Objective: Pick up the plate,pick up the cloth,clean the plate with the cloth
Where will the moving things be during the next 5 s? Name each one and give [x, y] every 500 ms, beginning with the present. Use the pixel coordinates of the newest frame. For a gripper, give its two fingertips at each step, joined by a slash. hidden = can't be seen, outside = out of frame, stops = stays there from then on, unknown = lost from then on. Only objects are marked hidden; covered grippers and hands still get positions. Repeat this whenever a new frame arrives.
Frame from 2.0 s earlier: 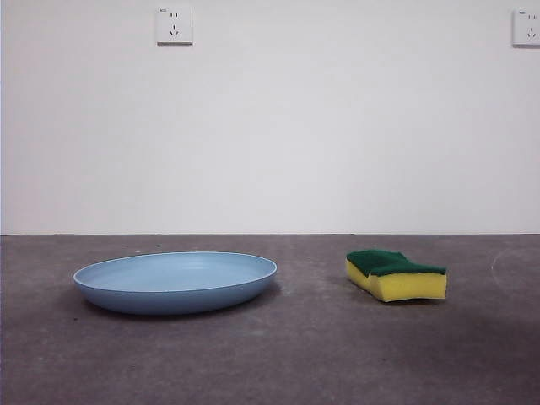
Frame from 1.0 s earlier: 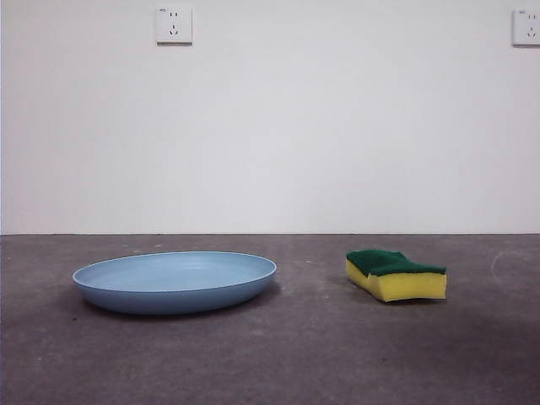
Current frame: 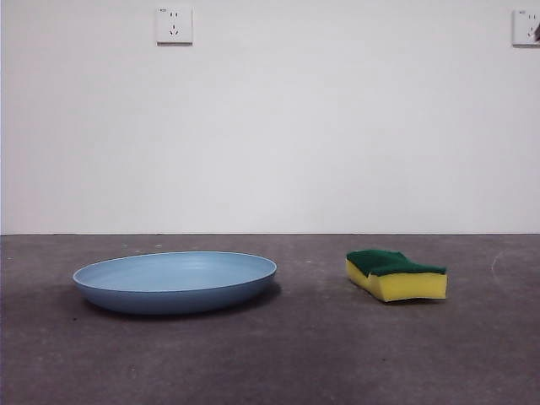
blue plate: [175, 283] [175, 283] [175, 283] [176, 282] [180, 281] [179, 187] [149, 126] [140, 118] [134, 127] [210, 155] [296, 136]
yellow and green sponge: [396, 277] [396, 277] [396, 277] [396, 277] [396, 277] [396, 277] [396, 277] [397, 277] [395, 268] [315, 137] [271, 117]
left gripper: outside [24, 117]/[69, 89] [50, 200]/[110, 173] [74, 270]/[123, 256] [99, 274]/[115, 271] [102, 172]/[110, 172] [69, 105]/[78, 106] [59, 96]/[69, 97] [55, 101]/[63, 102] [127, 130]/[135, 130] [201, 111]/[208, 111]
right gripper: [535, 40]/[538, 68] [489, 63]/[538, 87] [472, 65]/[538, 86] [471, 65]/[538, 86] [471, 65]/[538, 86] [401, 107]/[472, 128] [359, 225]/[431, 234] [362, 273]/[427, 268] [381, 272]/[405, 265] [304, 140]/[315, 134] [263, 118]/[276, 113]

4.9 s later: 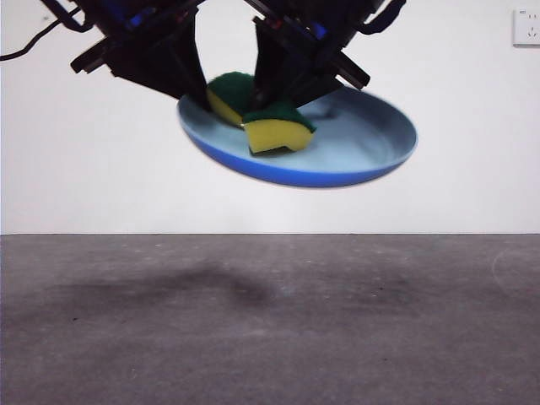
blue plate: [297, 135] [287, 140] [301, 117] [271, 146] [207, 238] [176, 278] [173, 283] stops
yellow and green sponge: [260, 115] [350, 136] [268, 119] [340, 111] hidden [408, 2] [374, 152] [378, 271] [376, 276] stops
left gripper: [202, 110]/[209, 110] [193, 117]/[201, 117] [201, 100]/[210, 97] [175, 131]/[184, 131] [133, 202]/[140, 204] [85, 257]/[107, 263] [76, 117]/[133, 115] [65, 27]/[128, 5] [69, 36]/[132, 14] [32, 5]/[94, 17] [3, 0]/[50, 7]
right gripper: [252, 115]/[265, 110] [339, 141]/[352, 132] [260, 118]/[275, 111] [332, 114]/[344, 105] outside outside [359, 179]/[371, 172] [364, 260]/[386, 255] [342, 205]/[409, 209] [341, 28]/[411, 30] [438, 0]/[463, 0]

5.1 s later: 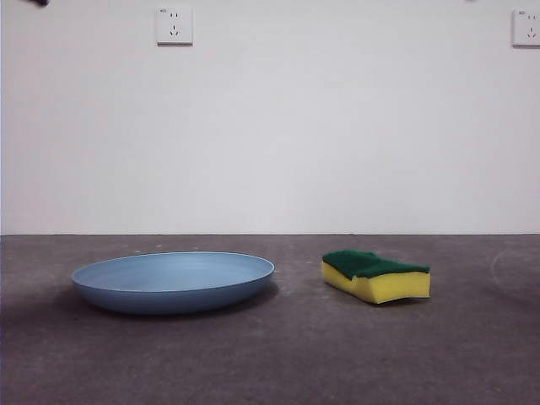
left gripper: [0, 0]/[45, 5] [1, 28]/[18, 28] [2, 42]/[12, 42] outside outside outside outside outside outside outside outside
right gripper: [451, 0]/[471, 0] [466, 32]/[473, 39] [472, 42]/[476, 50] [472, 42]/[476, 50] [472, 42]/[476, 50] [472, 42]/[476, 50] [472, 42]/[476, 50] [472, 42]/[476, 50] [495, 31]/[499, 38] outside outside

